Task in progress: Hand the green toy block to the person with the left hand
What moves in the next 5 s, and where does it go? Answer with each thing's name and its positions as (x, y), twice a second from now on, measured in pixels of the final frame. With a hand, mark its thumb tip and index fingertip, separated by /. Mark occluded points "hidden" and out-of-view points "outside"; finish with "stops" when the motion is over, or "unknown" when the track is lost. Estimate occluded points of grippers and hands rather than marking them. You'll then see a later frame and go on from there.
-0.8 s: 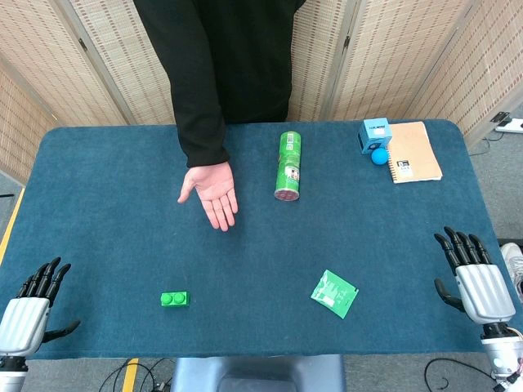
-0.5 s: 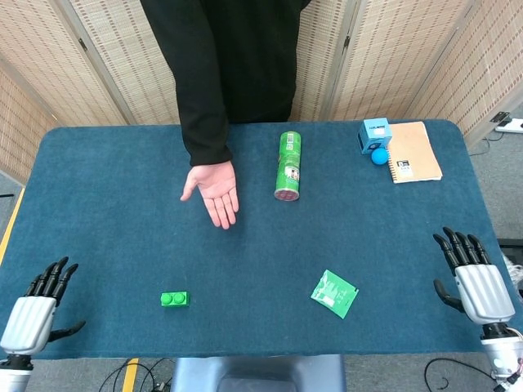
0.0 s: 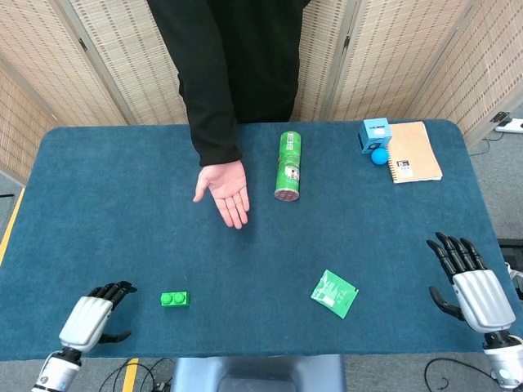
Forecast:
green toy block: (175, 299) (175, 299) (180, 299) (181, 296) (183, 294) (202, 273) (238, 239) (253, 210) (245, 196) (236, 191) (227, 188)
left robot hand: (131, 332)/(136, 289) (154, 307)/(154, 276) (168, 311)/(168, 282) (176, 309)/(175, 284) (182, 305)/(179, 285) (203, 284)/(198, 264) (237, 250)/(235, 229) (250, 221)/(251, 201) (247, 221)/(260, 177) (213, 245)/(230, 185) (116, 291)/(109, 235)
right robot hand: (431, 287)/(427, 241) (440, 290)/(437, 242) (446, 296)/(445, 248) (449, 301)/(447, 252) (451, 303)/(449, 254) (452, 297)/(451, 248) (452, 288)/(454, 239) (456, 279)/(459, 230) (452, 277)/(454, 229) (446, 286)/(444, 237) (435, 284)/(432, 238)
human hand: (195, 201)/(230, 226) (203, 201)/(235, 225) (203, 200)/(233, 224) (207, 201)/(231, 223) (210, 202)/(230, 223) (209, 203)/(230, 224) (210, 204)/(234, 226) (222, 204)/(249, 226) (221, 201)/(249, 221) (217, 202)/(238, 217) (206, 200)/(229, 215)

